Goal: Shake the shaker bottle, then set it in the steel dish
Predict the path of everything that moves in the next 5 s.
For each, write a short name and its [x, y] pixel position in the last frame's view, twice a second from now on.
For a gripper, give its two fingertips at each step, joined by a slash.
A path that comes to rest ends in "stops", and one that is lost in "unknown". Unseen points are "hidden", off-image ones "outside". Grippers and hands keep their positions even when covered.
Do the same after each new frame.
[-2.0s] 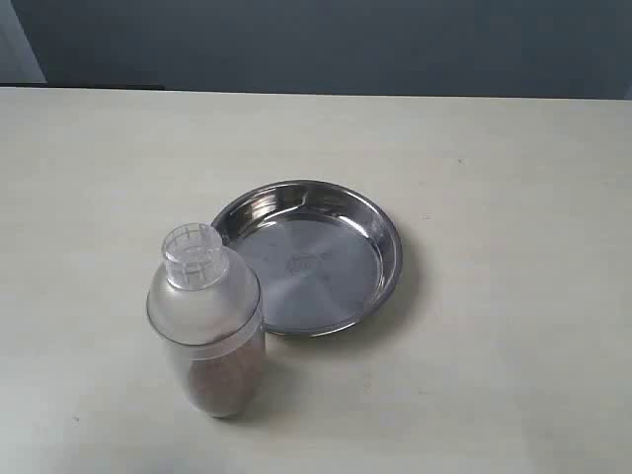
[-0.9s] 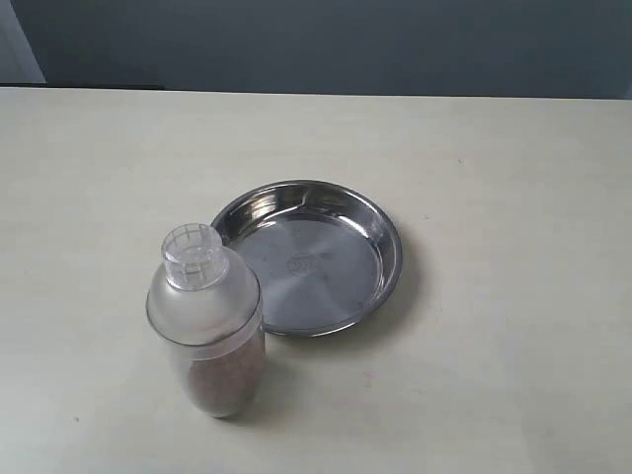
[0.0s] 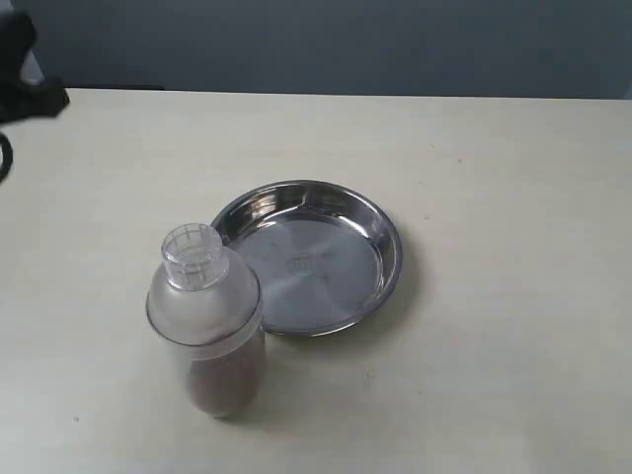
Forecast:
robot's left gripper: [25, 21]/[26, 21] [112, 226]/[142, 243] [28, 177]/[77, 177] [71, 162]/[115, 190] [95, 168]/[137, 237] [93, 175]/[135, 221] [108, 186]/[146, 232] [121, 175]/[171, 257] [172, 201]/[212, 292] [202, 221]/[248, 310] [222, 274]/[259, 354]

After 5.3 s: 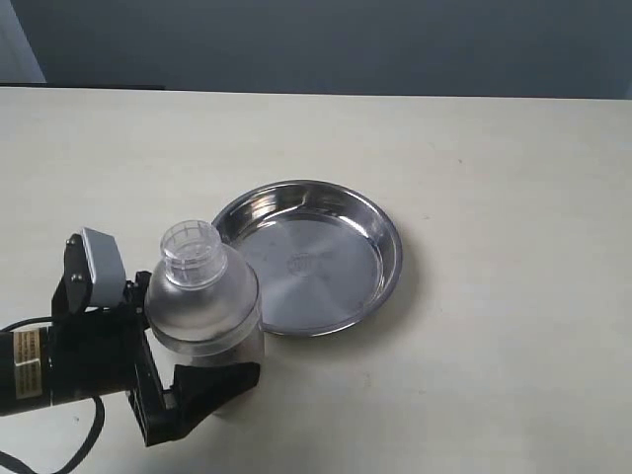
clear plastic shaker bottle: [208, 319] [211, 314] [213, 314] [215, 323] [210, 285] [192, 176] [203, 94] [256, 78] [294, 109] [295, 59] [297, 31]
robot's left gripper: [223, 294]/[260, 369] [224, 292]/[261, 366] [232, 271]/[269, 342] [241, 287]/[269, 358] [243, 289]/[269, 361] [224, 243]/[261, 295] [214, 52]/[267, 90] [289, 102]/[337, 146] outside/[362, 52] [323, 110]/[376, 157] [317, 117]/[375, 158]

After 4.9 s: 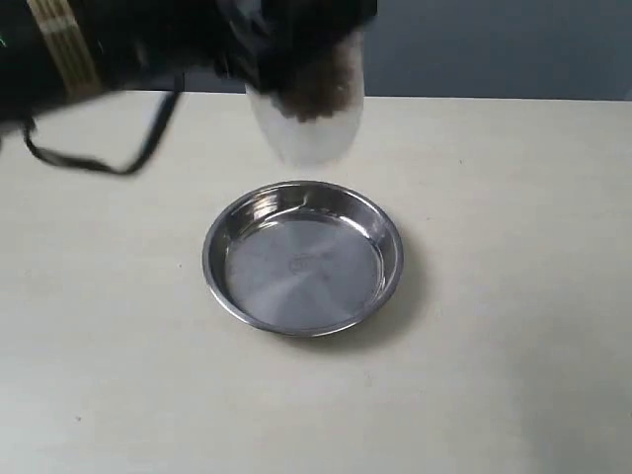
clear plastic shaker bottle: [296, 20] [292, 66] [275, 94] [295, 63] [307, 43] [289, 72] [262, 37] [264, 53] [281, 119] [296, 130] [308, 116]
robot's left gripper: [309, 4]/[380, 42] [315, 20]/[387, 65] [282, 55]/[354, 96] outside [320, 49]/[394, 84] outside [264, 64]/[342, 102] outside/[361, 4] outside [296, 4]/[379, 39] outside

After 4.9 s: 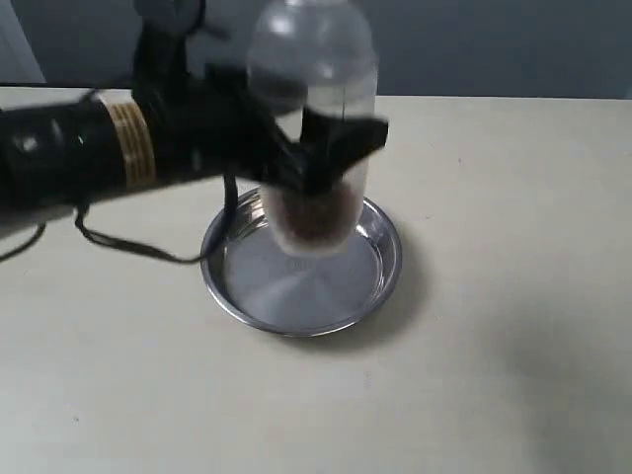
clear plastic shaker bottle: [313, 118] [287, 105] [298, 113] [311, 116] [270, 26] [270, 32] [281, 63] [289, 87] [289, 87] [285, 95] [273, 118]
robot's left gripper: [317, 89]/[390, 126] [294, 72]/[369, 118] [302, 65]/[376, 119] [317, 81]/[389, 130] outside [265, 33]/[349, 66] [295, 52]/[375, 87] [288, 47]/[370, 84] [287, 45]/[368, 86] [285, 52]/[366, 94] [304, 91]/[377, 129]

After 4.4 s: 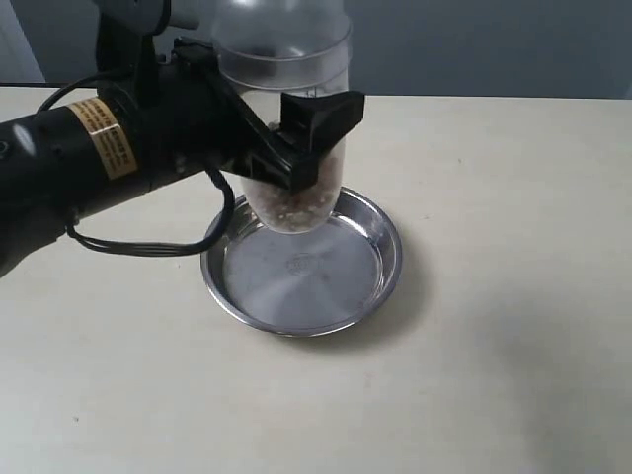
clear plastic shaker bottle: [287, 91] [275, 113] [263, 135] [267, 158] [272, 175] [286, 181] [303, 193] [301, 192] [306, 196] [310, 200] [312, 205]
robot's left gripper: [285, 51]/[366, 92] [305, 86]/[380, 126] [255, 112]/[327, 142] [257, 132]/[326, 158] [256, 154]/[322, 180] [273, 154]/[337, 180] [295, 169]/[356, 201] [292, 167]/[352, 198] [294, 168]/[355, 201] [304, 174]/[363, 211] [300, 168]/[369, 206]

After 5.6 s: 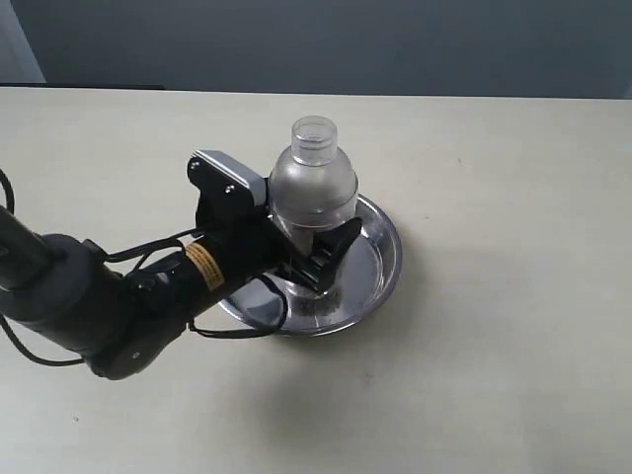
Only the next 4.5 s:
robot's left gripper: [296, 180]/[364, 220] [285, 201]/[352, 243] [269, 199]/[338, 243] [251, 216]/[259, 223] [203, 158]/[204, 159] [53, 117]/[54, 117] outside outside outside outside

